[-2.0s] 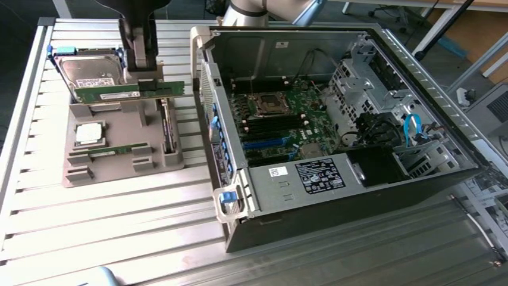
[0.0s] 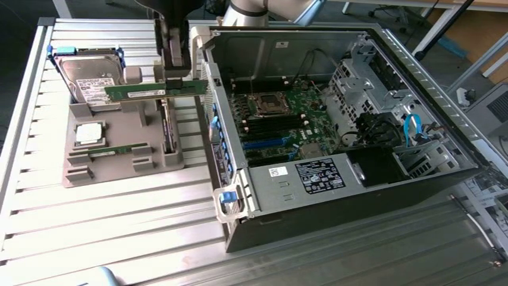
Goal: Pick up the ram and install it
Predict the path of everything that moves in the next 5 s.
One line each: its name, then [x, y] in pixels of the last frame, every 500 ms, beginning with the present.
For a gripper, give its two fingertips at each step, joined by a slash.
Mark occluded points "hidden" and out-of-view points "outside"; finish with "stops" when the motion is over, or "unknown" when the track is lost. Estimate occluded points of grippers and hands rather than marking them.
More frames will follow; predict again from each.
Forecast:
green RAM stick: [157, 90] [167, 89] [177, 89] [187, 88] [195, 88] [203, 88] [211, 87] [219, 86] [226, 86] [235, 85] [242, 85]
gripper: [174, 83]/[174, 84] [184, 83]/[184, 84] [193, 82]/[193, 83] [201, 82]/[201, 83] [210, 81]/[210, 82] [217, 81]/[218, 82] [225, 80]/[225, 81] [233, 80]/[233, 81] [240, 80]/[240, 81] [247, 79]/[247, 80] [254, 79]/[255, 80]

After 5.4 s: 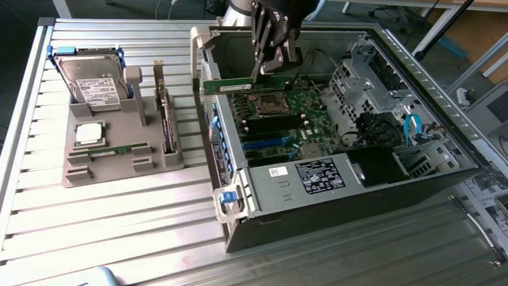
green RAM stick: [247, 85] [254, 85] [262, 84] [270, 83] [277, 83] [284, 83] [291, 82] [297, 82] [302, 81] [308, 81] [308, 81]
gripper: [260, 79]/[260, 80] [266, 78]/[267, 79] [273, 78]/[274, 79] [281, 77]/[281, 78] [288, 77]/[288, 78] [295, 77]/[296, 78] [303, 76]/[303, 77] [309, 76]/[310, 77] [316, 75]/[316, 76] [321, 75]/[322, 76] [321, 75]/[322, 76]

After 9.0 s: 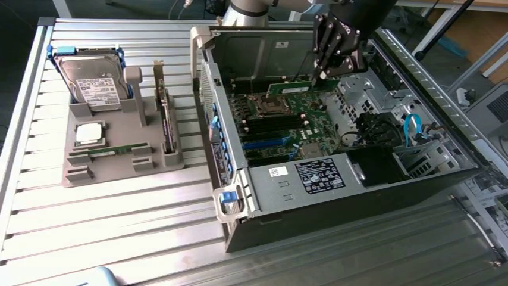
green RAM stick: [304, 87] [302, 84] [299, 81] [297, 78] [295, 76] [294, 73] stops
gripper: [317, 82]/[317, 83] [314, 80]/[315, 81] [312, 77]/[312, 78] [309, 73]/[310, 74] [307, 71]/[308, 72] [306, 69]/[306, 69] stops

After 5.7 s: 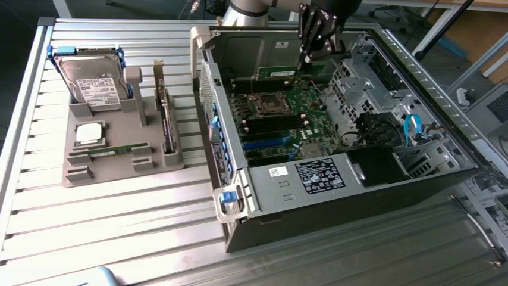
green RAM stick: [291, 72] [290, 73] [289, 74] [288, 77] [287, 79] [286, 81] [286, 82] [285, 84] [285, 86] [284, 87] [283, 91]
gripper: [302, 67]/[303, 68] [302, 67]/[303, 68] [302, 68]/[302, 69] [300, 71]/[301, 72] [299, 74]/[300, 75] [299, 76]/[299, 76] [298, 77]/[299, 78] [298, 78]/[298, 79] [297, 80]/[297, 81] [296, 82]/[297, 83] [295, 86]/[295, 87]

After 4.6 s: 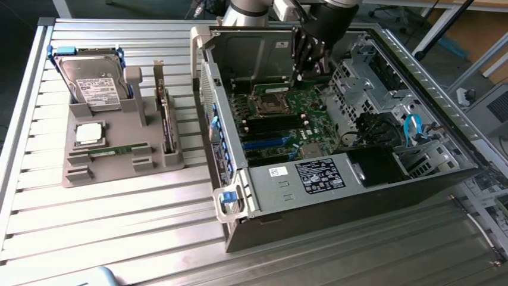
green RAM stick: [284, 88] [283, 91] [282, 95] [281, 98] [280, 101] [279, 103] [278, 106] [277, 108] stops
gripper: [296, 83]/[296, 84] [295, 86]/[295, 87] [293, 90]/[293, 91] [292, 93]/[292, 94] [291, 96]/[291, 97] [290, 99]/[290, 100] [288, 102]/[289, 103] [288, 104]/[288, 105] stops

